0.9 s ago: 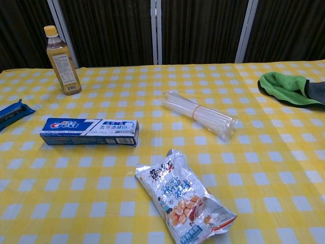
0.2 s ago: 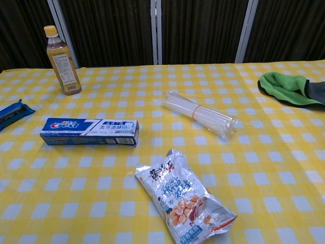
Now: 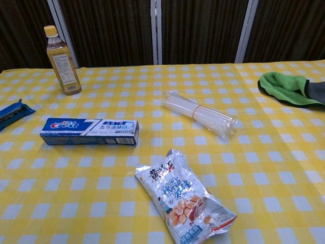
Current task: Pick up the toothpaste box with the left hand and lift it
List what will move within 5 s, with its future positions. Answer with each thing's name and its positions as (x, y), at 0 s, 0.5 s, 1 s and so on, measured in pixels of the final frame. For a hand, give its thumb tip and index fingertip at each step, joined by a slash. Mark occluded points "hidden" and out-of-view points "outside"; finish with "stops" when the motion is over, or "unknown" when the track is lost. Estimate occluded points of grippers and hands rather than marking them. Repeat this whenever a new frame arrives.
blue and white toothpaste box: (90, 132) (90, 132) (90, 132) (90, 132) (88, 128) (82, 105) (72, 72) (66, 39) (64, 23) (67, 53) (70, 84)
blue and white toothpaste tube: hidden hidden hidden hidden hidden hidden hidden (145, 83) (152, 90) (155, 93) (155, 93)
silver robot hand with black fingers: outside (0, 125)/(14, 74) (27, 144)/(60, 94) (49, 149)/(75, 110) (60, 141)/(80, 118) (52, 118)/(73, 93) (38, 75)/(61, 52) (27, 33)/(53, 14) (19, 12)/(47, 1) (29, 53)/(53, 33) outside

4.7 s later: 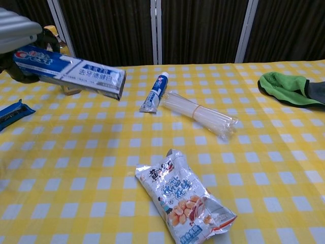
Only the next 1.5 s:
blue and white toothpaste box: (69, 73) (71, 91) (73, 110) (75, 129)

